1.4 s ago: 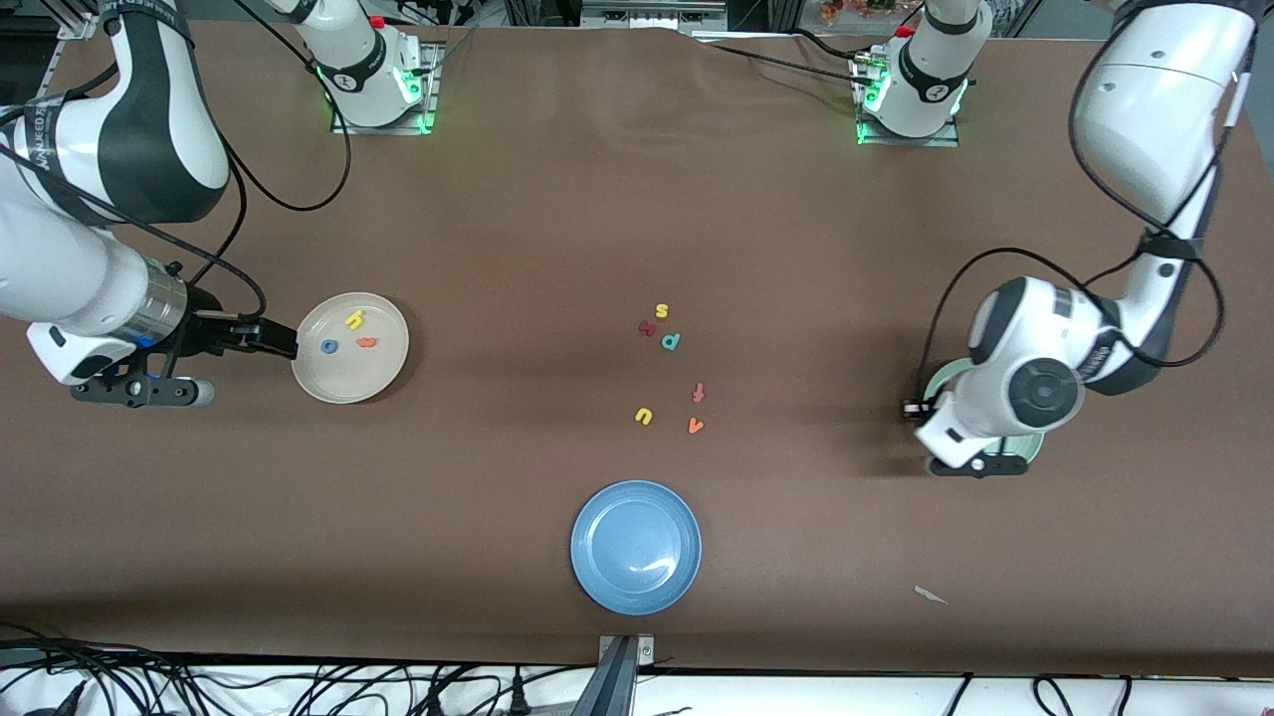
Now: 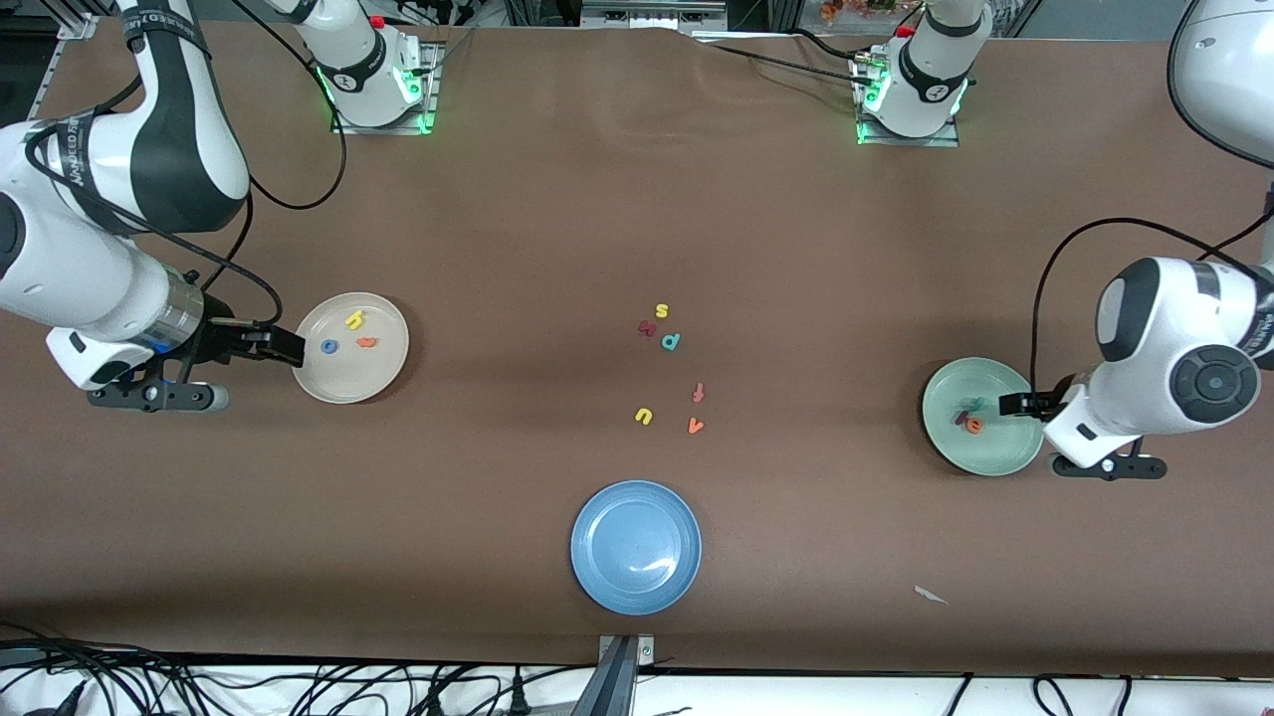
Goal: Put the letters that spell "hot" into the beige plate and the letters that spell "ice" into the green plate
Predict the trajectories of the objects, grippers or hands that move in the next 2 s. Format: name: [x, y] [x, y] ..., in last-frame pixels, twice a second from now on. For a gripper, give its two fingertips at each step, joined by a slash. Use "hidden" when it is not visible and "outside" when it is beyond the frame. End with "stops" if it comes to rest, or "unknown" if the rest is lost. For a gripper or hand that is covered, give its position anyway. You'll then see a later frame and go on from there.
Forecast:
robot's left gripper: [1014, 408]/[1078, 408] [1045, 394]/[1112, 395] [1049, 358]/[1122, 360] [1076, 327]/[1156, 329] [1077, 325]/[1157, 327]

